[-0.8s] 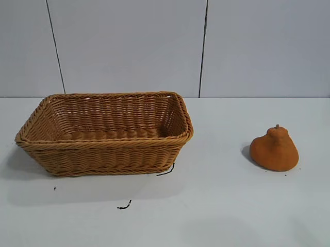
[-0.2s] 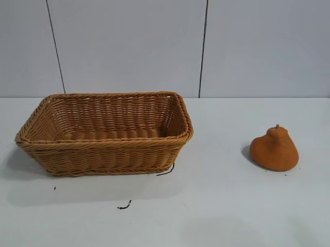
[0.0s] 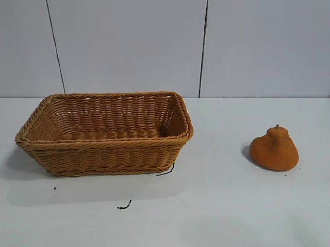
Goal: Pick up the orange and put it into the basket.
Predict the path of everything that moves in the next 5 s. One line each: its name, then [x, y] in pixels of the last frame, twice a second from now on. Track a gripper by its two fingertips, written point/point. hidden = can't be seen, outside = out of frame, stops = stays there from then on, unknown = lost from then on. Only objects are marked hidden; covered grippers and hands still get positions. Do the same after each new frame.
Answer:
orange pear-shaped fruit: [274, 150] [274, 150] [274, 150] [274, 150] [275, 137] [276, 84] [277, 31] [192, 71] [121, 111] [128, 139] [128, 139]
black robot gripper: outside outside outside outside [265, 135]/[306, 136] [272, 84]/[297, 81] [279, 32]/[289, 26] [195, 74]/[203, 67] [121, 111]/[134, 103] [113, 105]/[153, 96] [175, 51]/[217, 48]

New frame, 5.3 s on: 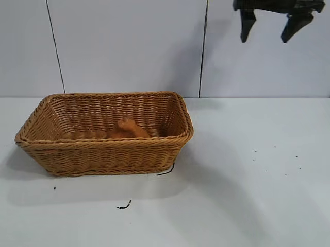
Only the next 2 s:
black robot gripper: [243, 42]/[284, 43] [271, 70]/[314, 71] [298, 73]/[329, 74] outside outside

